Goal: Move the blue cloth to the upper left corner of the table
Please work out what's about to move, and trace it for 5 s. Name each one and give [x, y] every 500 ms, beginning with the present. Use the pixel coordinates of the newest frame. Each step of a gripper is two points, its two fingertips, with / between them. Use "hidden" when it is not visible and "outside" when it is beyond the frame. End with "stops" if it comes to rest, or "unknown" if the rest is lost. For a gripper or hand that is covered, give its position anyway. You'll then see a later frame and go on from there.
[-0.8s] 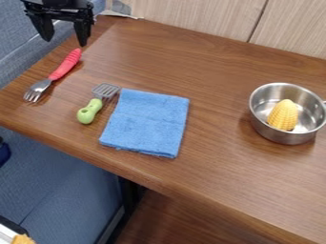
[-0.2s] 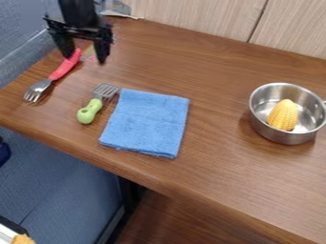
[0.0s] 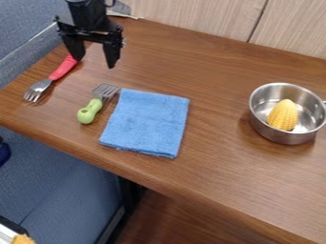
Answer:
blue cloth: [146, 122] [146, 122] [146, 122] [146, 122] [157, 111] [170, 90] [171, 68] [145, 50] [128, 42] [123, 41] [120, 41]
black robot gripper: [78, 60]/[111, 68] [108, 77]/[140, 89] [126, 98]/[157, 115] [124, 119]/[154, 137] [136, 111]/[165, 127] [150, 90]/[178, 103] [151, 69]/[178, 79] [126, 52]/[152, 60] [111, 45]/[136, 52] [106, 44]/[131, 50] [97, 34]/[125, 40]

